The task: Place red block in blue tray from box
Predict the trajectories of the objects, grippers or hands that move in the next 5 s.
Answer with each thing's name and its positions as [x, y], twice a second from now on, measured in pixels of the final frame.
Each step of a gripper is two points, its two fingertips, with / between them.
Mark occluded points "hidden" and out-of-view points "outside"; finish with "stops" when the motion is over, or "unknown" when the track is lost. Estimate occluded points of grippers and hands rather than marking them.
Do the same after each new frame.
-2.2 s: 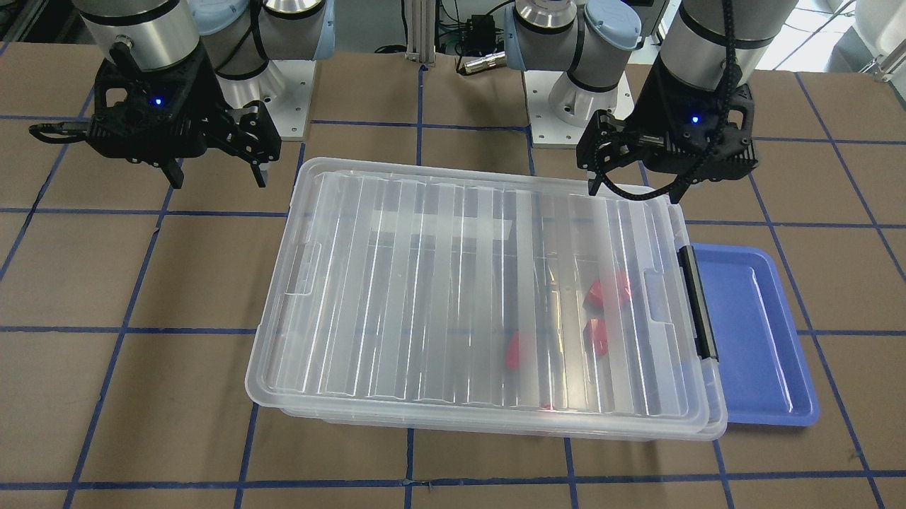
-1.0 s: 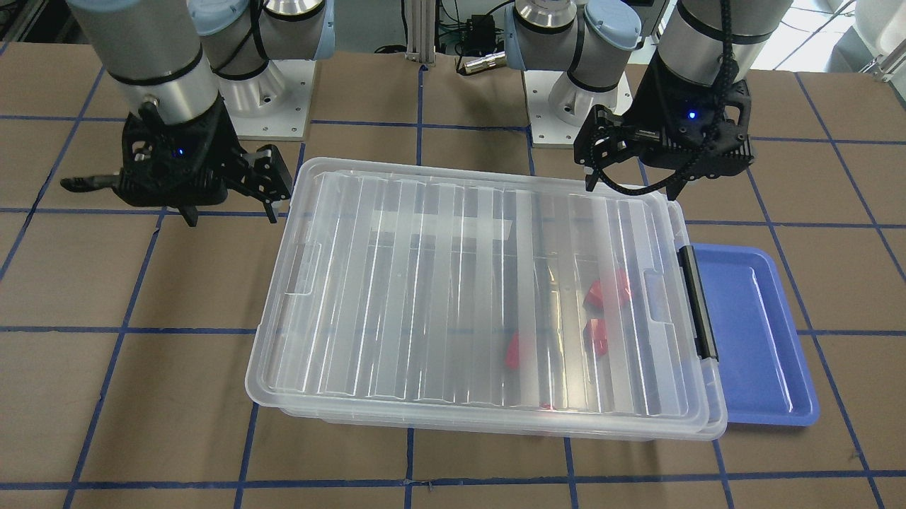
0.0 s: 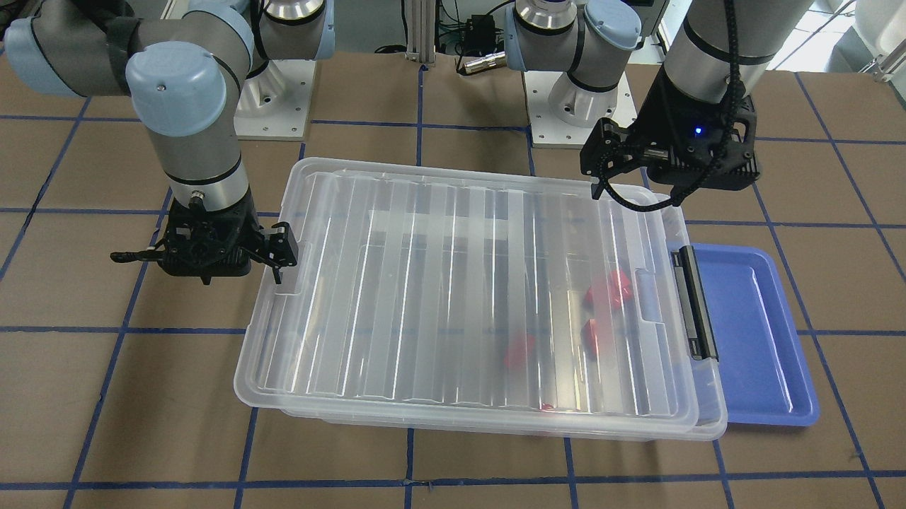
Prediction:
clear plastic box lid: [470, 290] [423, 288] [379, 287] [341, 286] stops
robot's left gripper: [669, 201]/[597, 194] [669, 199]/[597, 192] [665, 199]/[593, 192] [658, 220]/[589, 213] [645, 264]/[582, 255] [637, 289]/[578, 281] [633, 309]/[578, 304] [621, 313]/[570, 313] [614, 319]/[565, 317] [607, 325]/[563, 323] [594, 328]/[574, 328]
robot's right gripper: [278, 278]/[213, 279] [230, 282]/[162, 276] [170, 281]/[99, 273] [135, 278]/[63, 270] [158, 252]/[82, 249] [240, 179]/[165, 182] stops

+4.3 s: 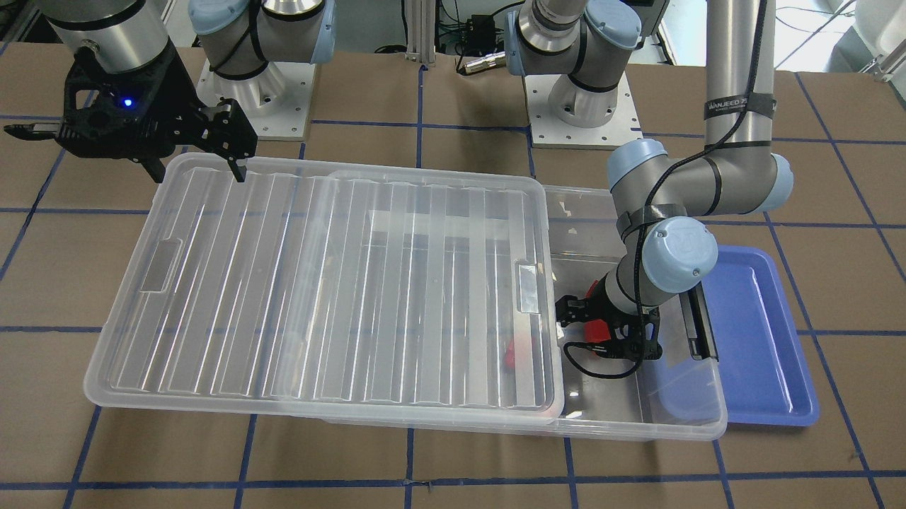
red block: [597, 336] [602, 338] [606, 339] [625, 335] [691, 315] [753, 298] [748, 314] [744, 331] [738, 343] [732, 349] [732, 349]
robot's left gripper: [610, 323]/[563, 321] [598, 326]/[568, 325] [596, 330]/[578, 329] [619, 317]/[600, 316] [664, 279]/[642, 277] [757, 283]/[736, 280] [773, 303]/[754, 299] [749, 321]/[732, 318] [748, 334]/[730, 331] [800, 312]/[745, 303] [771, 248]/[704, 238]
robot's right gripper: [240, 177]/[166, 177] [240, 175]/[166, 176] [239, 173]/[165, 174] [239, 173]/[164, 173] [239, 174]/[164, 175] [237, 173]/[162, 173] [237, 173]/[162, 173] [237, 175]/[162, 175] [237, 175]/[162, 175] [236, 177]/[161, 177] [165, 189]/[90, 184]

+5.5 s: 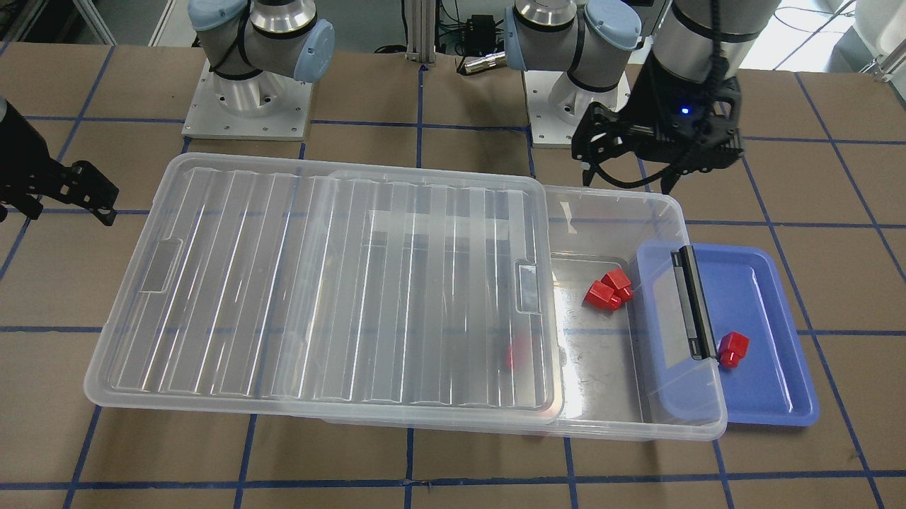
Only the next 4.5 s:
clear plastic box lid: [340, 286] [340, 286] [341, 286] [359, 287] [420, 290] [463, 291] [467, 291] stops
robot's left gripper: [660, 191]/[589, 183] [668, 191]/[596, 186] [679, 193]/[609, 190] [680, 193]/[610, 190] [682, 193]/[611, 191] [682, 191]/[612, 190] [683, 191]/[613, 191] [681, 192]/[611, 193] [668, 191]/[597, 190] [666, 191]/[595, 190]
robot's right gripper: [110, 220]/[41, 214] [122, 236]/[60, 229] [134, 238]/[73, 231] [155, 245]/[95, 238] [214, 255]/[154, 248] [262, 251]/[202, 246] [257, 240]/[193, 236] [246, 177]/[173, 173] stops

